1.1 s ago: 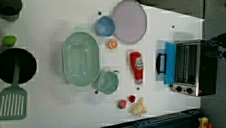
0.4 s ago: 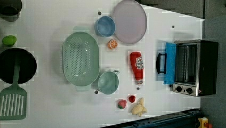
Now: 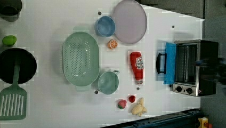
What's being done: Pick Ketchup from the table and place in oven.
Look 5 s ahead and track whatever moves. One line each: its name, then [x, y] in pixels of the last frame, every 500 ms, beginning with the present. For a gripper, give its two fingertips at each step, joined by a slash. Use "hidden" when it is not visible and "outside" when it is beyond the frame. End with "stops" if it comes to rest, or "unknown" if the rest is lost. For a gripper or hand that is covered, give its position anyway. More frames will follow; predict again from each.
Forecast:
red ketchup bottle: [137, 66] [137, 66] [137, 66] [136, 67] [135, 62] [140, 63] [147, 65] [149, 75] [149, 79] stops
robot gripper: [195, 63]/[198, 64] [149, 71]/[152, 71] [141, 67]/[145, 67] [132, 72]/[138, 71] [131, 69]/[137, 69] [149, 68]/[155, 69] [170, 69]/[175, 70] [174, 68]/[178, 68] [175, 66]/[179, 66] [174, 63]/[177, 64] [173, 60]/[176, 62]

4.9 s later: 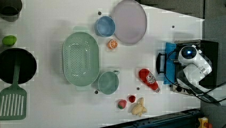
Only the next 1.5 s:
robot gripper: [173, 61]/[176, 62] [172, 58]/[177, 62] [177, 51]/[184, 59] [186, 42]/[195, 54]

